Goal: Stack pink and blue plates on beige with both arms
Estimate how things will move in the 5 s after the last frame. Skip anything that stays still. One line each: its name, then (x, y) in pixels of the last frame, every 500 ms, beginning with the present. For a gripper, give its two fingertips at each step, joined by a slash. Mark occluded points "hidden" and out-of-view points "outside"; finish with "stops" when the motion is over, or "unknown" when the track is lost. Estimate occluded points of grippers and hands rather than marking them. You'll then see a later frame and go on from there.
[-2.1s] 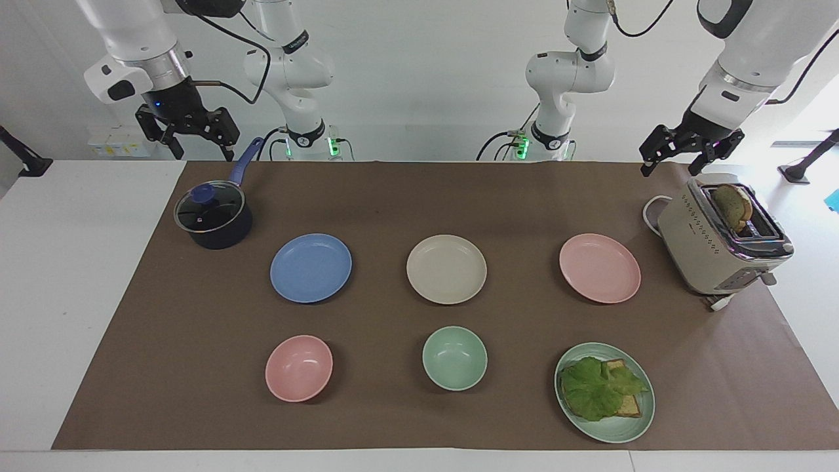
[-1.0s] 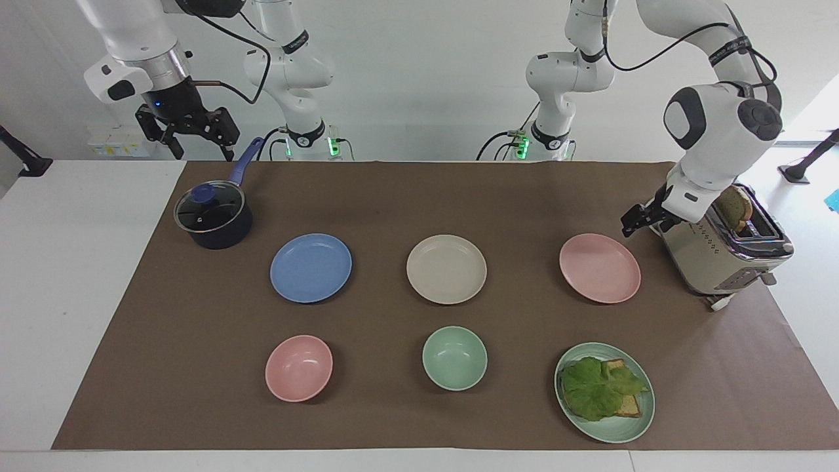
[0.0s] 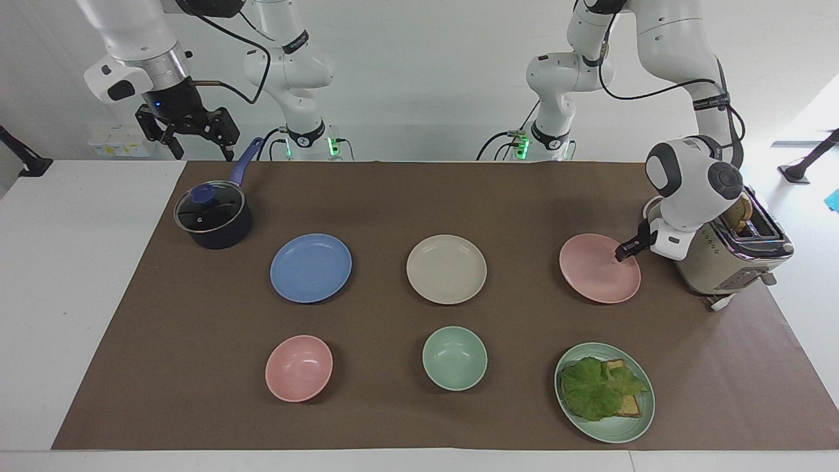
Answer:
pink plate: (599, 267) (592, 266) (578, 261) (510, 257) (465, 254) (448, 263) stops
robot's left gripper: (620, 259)/(635, 252) (622, 247)/(624, 247) (612, 241)/(613, 240) (541, 237)/(542, 237) (494, 234)/(496, 234) (480, 251)/(481, 250) (478, 254)/(486, 251) (480, 257)/(507, 247) (564, 246)/(596, 237) (633, 211)/(673, 209) (648, 181)/(692, 181)

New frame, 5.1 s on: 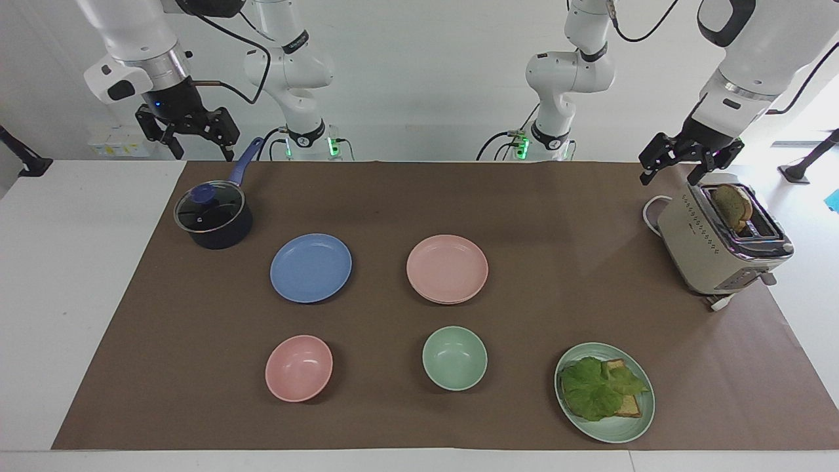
robot's right gripper: (181, 155)/(228, 157) (181, 155)/(228, 157) (181, 155)/(228, 157) (181, 155)/(228, 157) (181, 155)/(228, 157) (181, 155)/(228, 157) (181, 155)/(228, 157) (181, 155)/(228, 157) (181, 155)/(228, 157) (181, 155)/(228, 158) (199, 203)/(242, 205)

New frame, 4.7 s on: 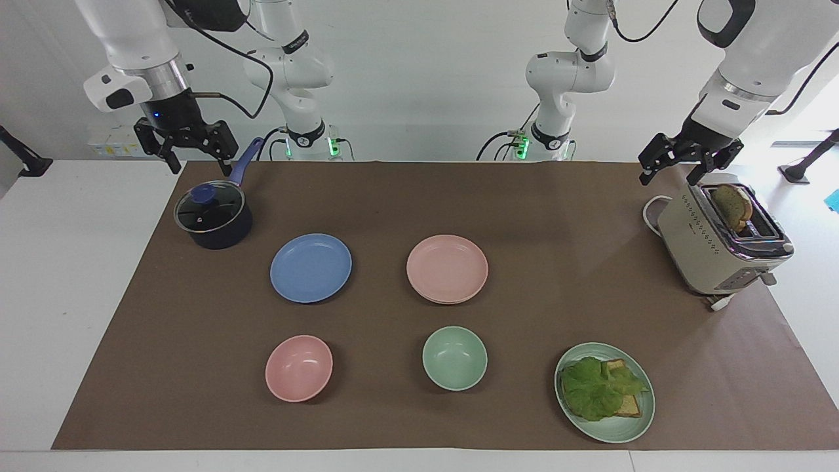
blue plate: (311, 267) (311, 267) (311, 267) (311, 267) (311, 267) (314, 267) (331, 254) (379, 244) (434, 243) (442, 254) (442, 261)
robot's right gripper: (179, 170)/(226, 172) (217, 233)/(258, 234) (249, 262)/(285, 262) (260, 263)/(293, 262) (265, 265)/(289, 264) (276, 266)/(280, 266) (283, 248)/(285, 248) (344, 238)/(346, 238) (395, 239)/(397, 239) (403, 249)/(405, 249) (402, 256)/(406, 255)

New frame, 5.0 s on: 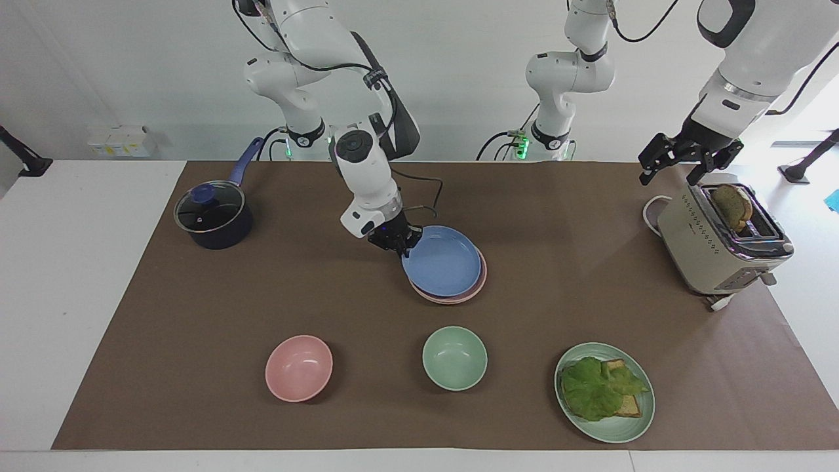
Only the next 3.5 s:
robot's right gripper: (401, 256)/(406, 256) (370, 262)/(402, 259) (296, 241)/(336, 242) (237, 210)/(278, 215) (191, 169)/(238, 173) (189, 160)/(236, 165) (191, 158)/(239, 161) (195, 155)/(242, 158)

